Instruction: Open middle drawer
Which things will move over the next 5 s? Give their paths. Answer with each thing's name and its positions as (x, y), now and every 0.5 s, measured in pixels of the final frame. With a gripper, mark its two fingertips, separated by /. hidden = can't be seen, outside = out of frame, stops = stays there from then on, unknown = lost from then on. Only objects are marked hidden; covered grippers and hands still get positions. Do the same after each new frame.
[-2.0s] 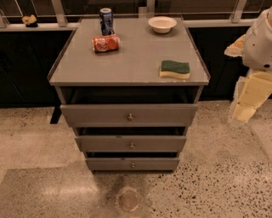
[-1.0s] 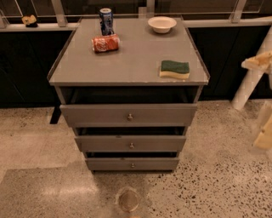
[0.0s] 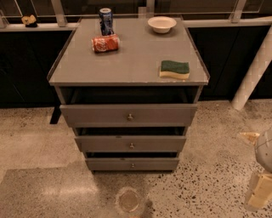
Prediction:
robot gripper: (238, 135)/(250, 209) (238, 144)/(244, 210) (237, 152)/(239, 212) (239, 163)/(240, 216) (228, 174)/(232, 216) (214, 172)/(220, 216) (209, 172)/(217, 216) (202, 168)/(210, 211) (193, 161)/(199, 202) (187, 155)/(192, 196) (184, 154)/(190, 194)

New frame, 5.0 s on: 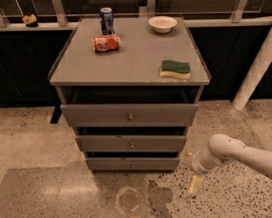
robot gripper: (184, 154)/(190, 194) (173, 148)/(184, 188) (171, 145)/(180, 186) (170, 142)/(178, 181) (168, 135)/(174, 173) (167, 131)/(171, 168) (169, 131)/(172, 167) (168, 132)/(169, 160) (168, 133)/(167, 150) (168, 134)/(167, 148) (168, 136)/(168, 148)

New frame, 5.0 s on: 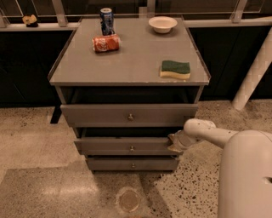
gray drawer with metal knob: (130, 139) (130, 141) (130, 142) (130, 143) (130, 145) (130, 146) (130, 147) (130, 148) (130, 148) stops
robot gripper: (168, 136)/(168, 148) (168, 138)/(168, 150) (169, 140)/(169, 152) (169, 142)/(169, 155) (170, 144)/(170, 157) (170, 146)/(170, 159) (171, 149)/(171, 161) (171, 149)/(171, 162) (171, 150)/(172, 163) (172, 152)/(172, 165) (173, 153)/(173, 166)

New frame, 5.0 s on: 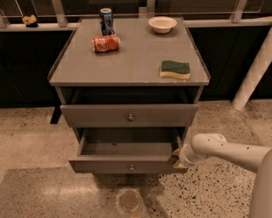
gray drawer with metal knob: (130, 150) (129, 151) (129, 152) (129, 154) (129, 155) (129, 156) (129, 158) (128, 158) (128, 160) (128, 161) (128, 162)
robot gripper: (173, 153)/(173, 166) (173, 154)/(173, 168) (173, 157)/(174, 170) (174, 159)/(174, 173) (174, 161)/(175, 175) (174, 163)/(176, 178) (175, 166)/(177, 181) (175, 168)/(177, 182) (176, 170)/(178, 185) (177, 172)/(179, 187) (177, 175)/(179, 189)

